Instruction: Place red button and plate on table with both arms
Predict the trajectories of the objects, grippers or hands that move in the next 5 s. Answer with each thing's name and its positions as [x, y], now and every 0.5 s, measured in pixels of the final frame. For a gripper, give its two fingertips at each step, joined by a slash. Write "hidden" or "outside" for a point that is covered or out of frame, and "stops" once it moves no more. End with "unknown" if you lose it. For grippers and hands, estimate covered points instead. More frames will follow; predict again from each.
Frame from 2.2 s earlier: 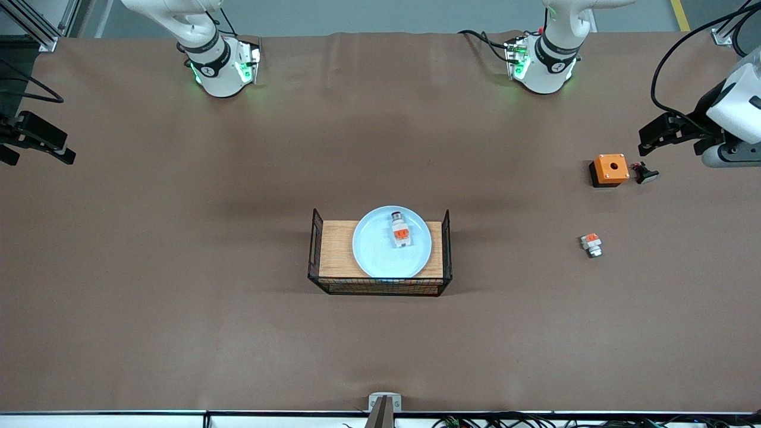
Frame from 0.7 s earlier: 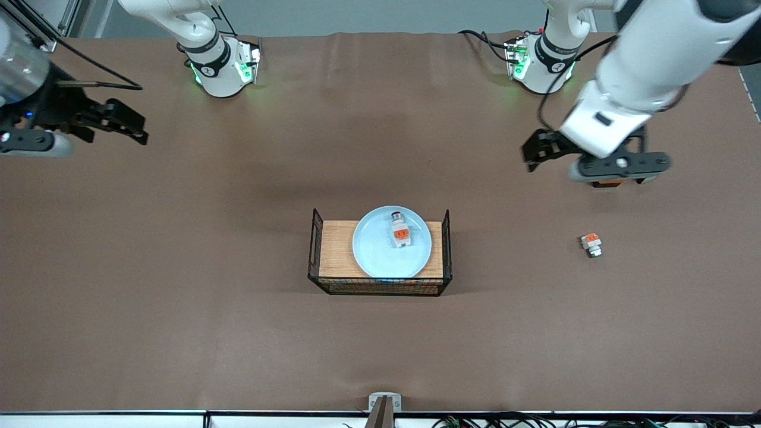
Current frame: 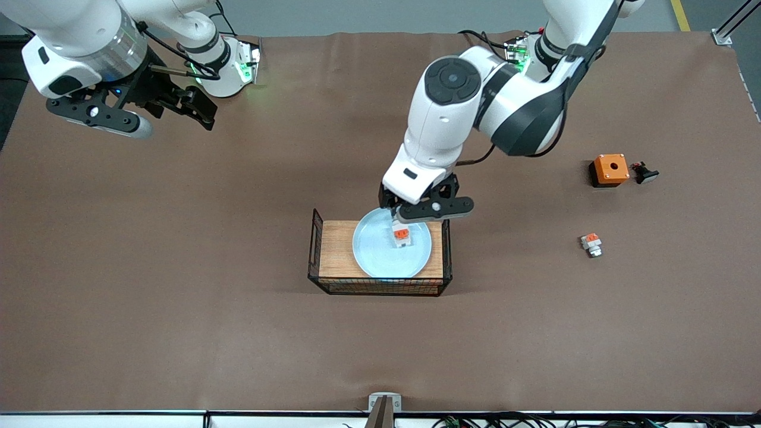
red and white push button: [401, 231] [401, 231] hidden hidden [478, 217] [587, 220] [646, 226] [641, 242] [628, 248] stops
robot's left gripper: [393, 210]/[431, 206] [389, 223]/[416, 220] [390, 230]/[411, 227] [394, 228]/[410, 227] [457, 212]/[477, 209] [590, 217]/[611, 214] [640, 226]/[659, 223] [635, 243]/[650, 241] [622, 250]/[635, 248] [623, 248]/[657, 245] [680, 227]/[728, 223]
robot's right gripper: [164, 114]/[210, 125] [185, 114]/[231, 125] [226, 121]/[269, 137] [255, 131]/[293, 153] [305, 142]/[336, 166] [359, 164]/[375, 195] [379, 181]/[390, 211] [376, 189]/[385, 219] [375, 194]/[384, 222] [377, 198]/[385, 223] [379, 205]/[384, 220]

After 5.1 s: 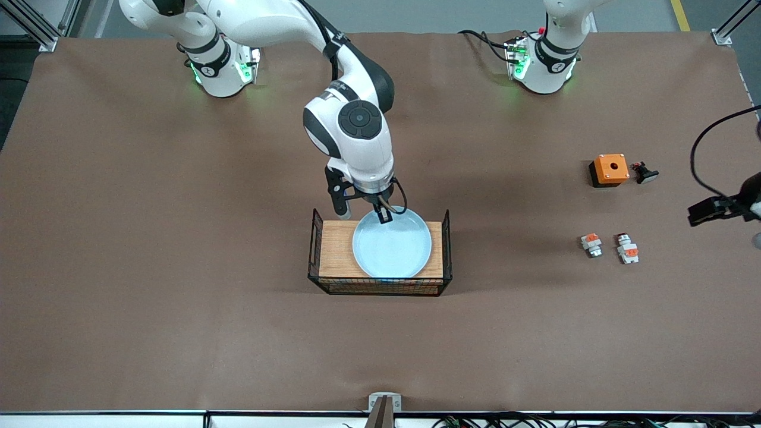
light blue plate: [391, 244] [395, 244] [397, 244] [388, 237] [322, 211] [256, 185] [193, 189] [161, 218] [173, 232] [187, 239] [186, 242]
robot's left gripper: [693, 222]/[743, 218] [703, 192]/[756, 186] [691, 160]/[746, 155] [683, 145]/[736, 141] [674, 147]/[725, 144] [669, 149]/[720, 146] [665, 150]/[716, 148] stops
robot's right gripper: [380, 206]/[384, 219] [384, 211]/[385, 213] [385, 212]/[386, 213] [384, 206]/[384, 207] [367, 170]/[367, 171] [267, 130]/[268, 131] [128, 168]/[129, 169] [120, 214]/[121, 214] [136, 228]/[137, 228] [151, 238]/[152, 238] [150, 242]/[155, 242]

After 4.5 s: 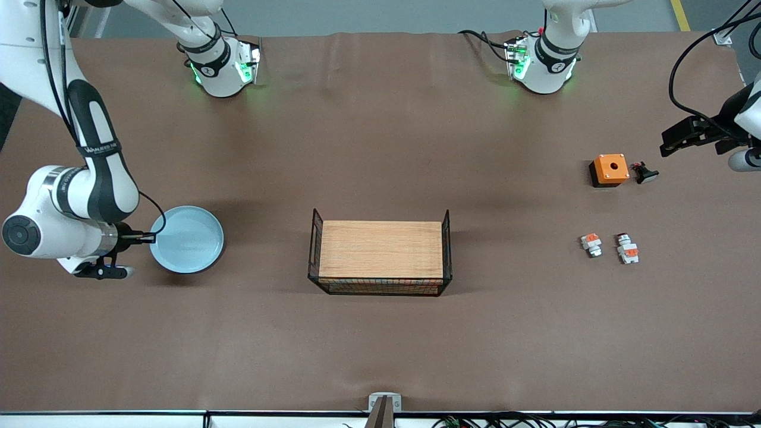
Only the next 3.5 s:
robot's right gripper: [151, 238]/[152, 238] [150, 242]/[155, 242] [128, 244]/[155, 244] [99, 235]/[134, 236] [70, 217]/[112, 218] [65, 194]/[111, 195] [56, 186]/[104, 188] [41, 173]/[91, 175]

